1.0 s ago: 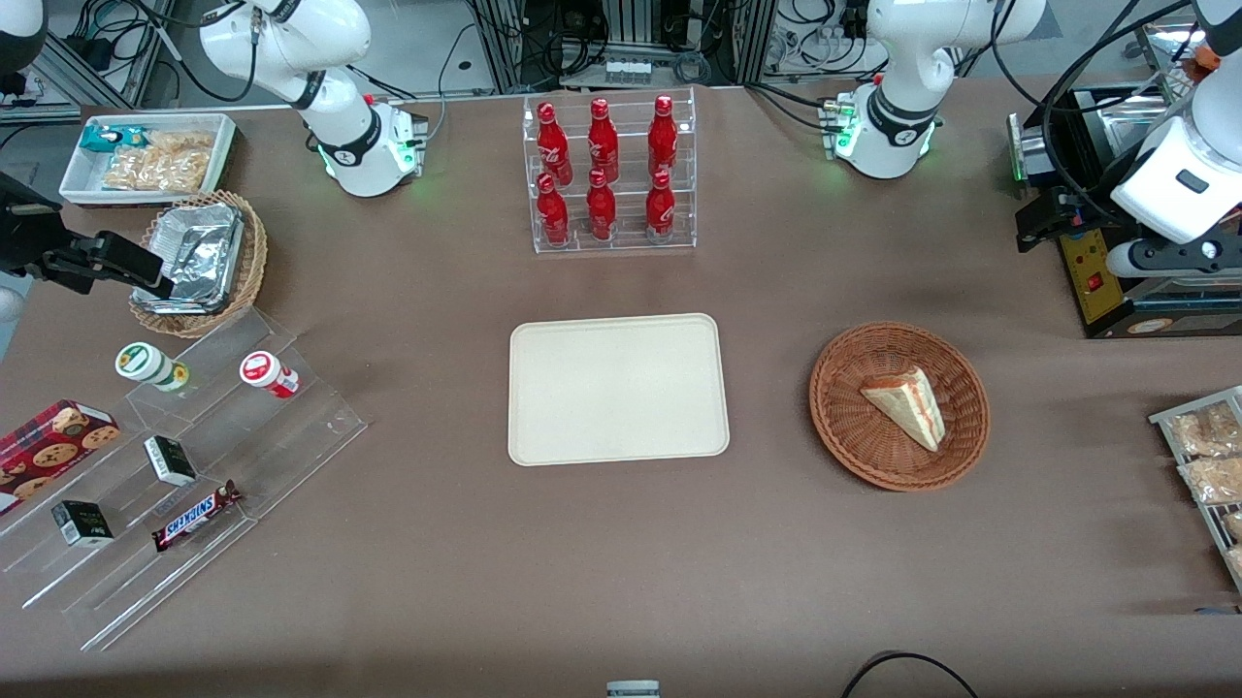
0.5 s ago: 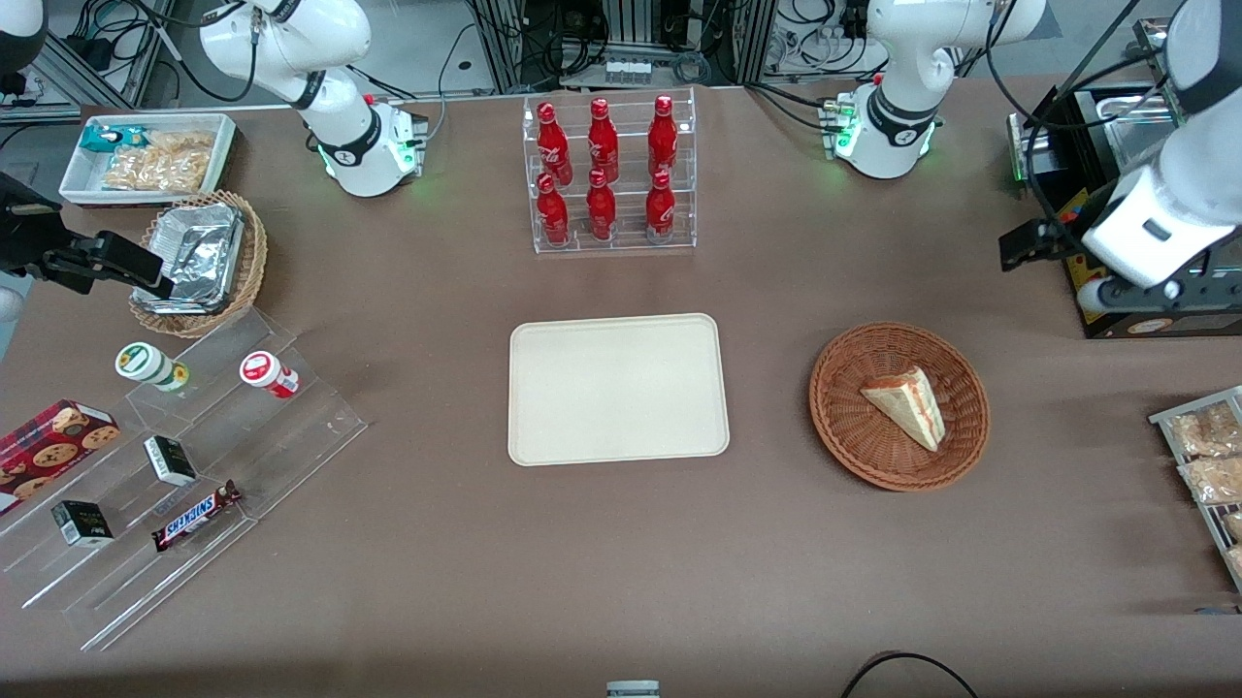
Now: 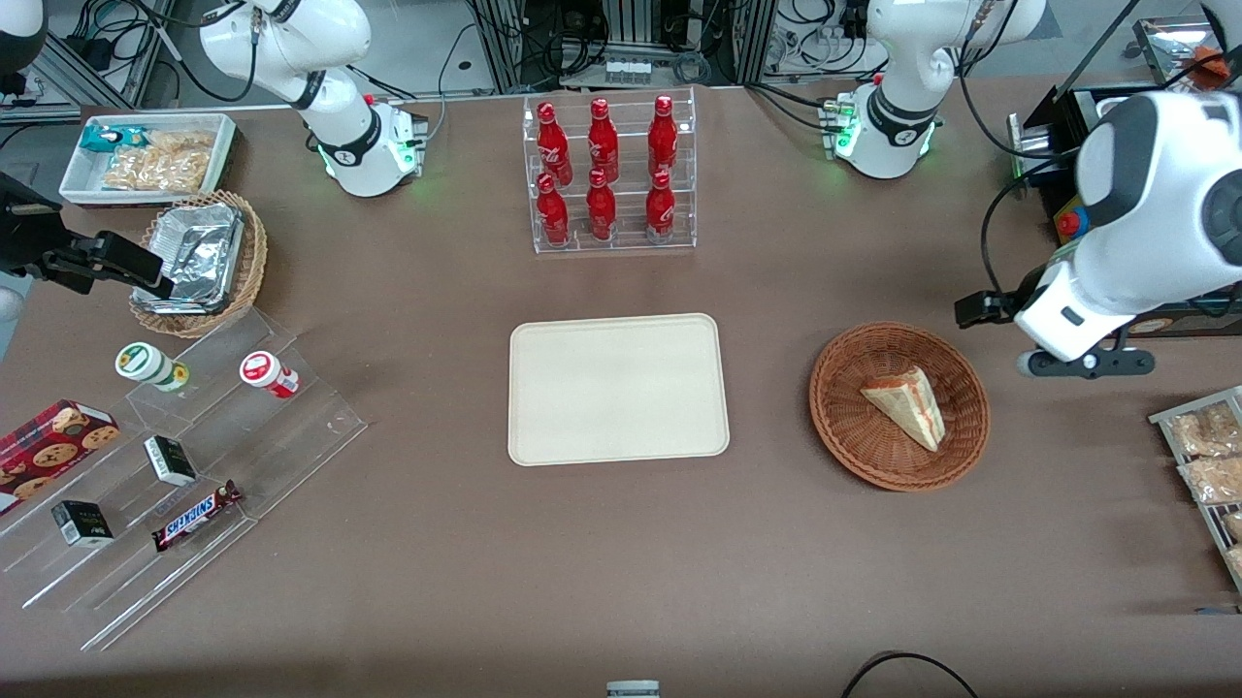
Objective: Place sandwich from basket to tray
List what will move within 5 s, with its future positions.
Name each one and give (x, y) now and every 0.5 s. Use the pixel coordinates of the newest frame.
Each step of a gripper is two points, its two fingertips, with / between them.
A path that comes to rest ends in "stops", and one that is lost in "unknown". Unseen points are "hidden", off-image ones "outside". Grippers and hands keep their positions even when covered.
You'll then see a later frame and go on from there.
triangular sandwich: (906, 405) (906, 405) (906, 405) (906, 405) (906, 405) (906, 406) (905, 407) (891, 388) (821, 393) (725, 398) (649, 388)
gripper: (963, 322)/(1031, 320) (928, 354)/(988, 353) (923, 373)/(973, 353) (918, 390)/(945, 350) (907, 399)/(924, 356) (899, 410)/(917, 366) (899, 409)/(908, 387) (894, 380)/(903, 371) (823, 372)/(831, 369) (716, 375)/(725, 374) (640, 362)/(648, 360)

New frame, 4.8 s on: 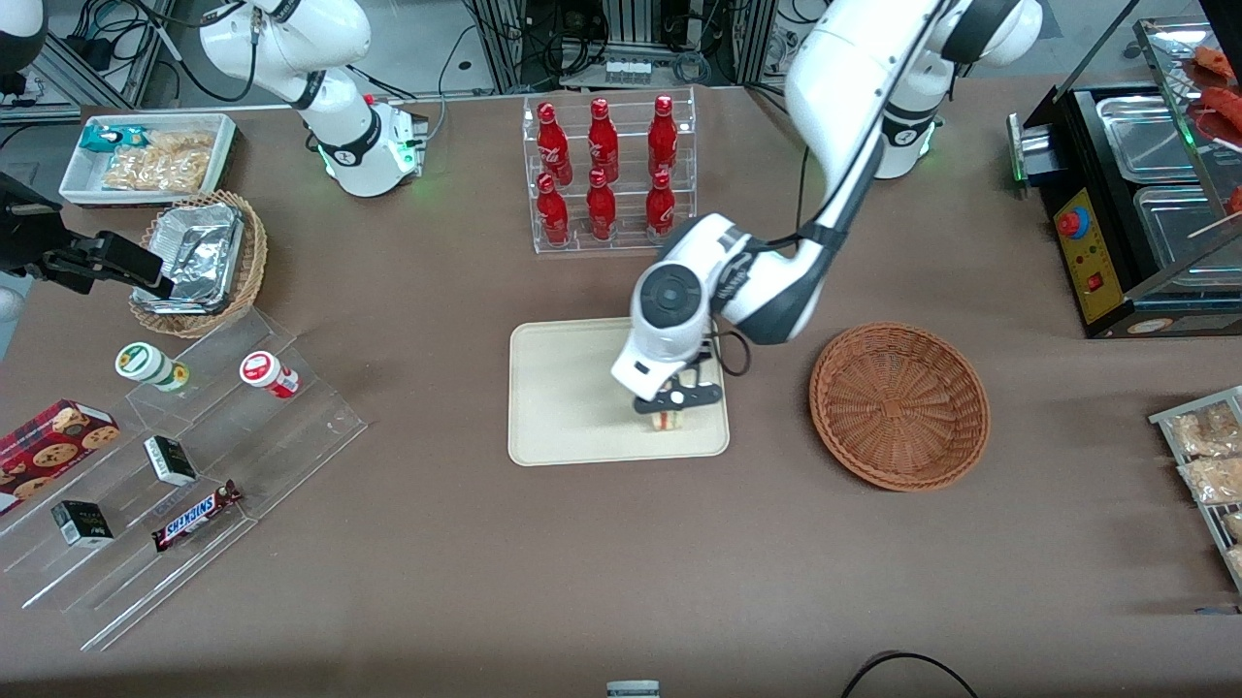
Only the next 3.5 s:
triangular sandwich: (664, 394) (628, 381) (623, 387) (618, 393) stops
gripper: (664, 370)/(672, 369) (624, 361)/(632, 359) (616, 376)/(624, 374) (608, 379)/(620, 375) (580, 377)/(627, 363) (648, 381)/(703, 357) (752, 394)/(811, 371) (846, 357)/(912, 340)

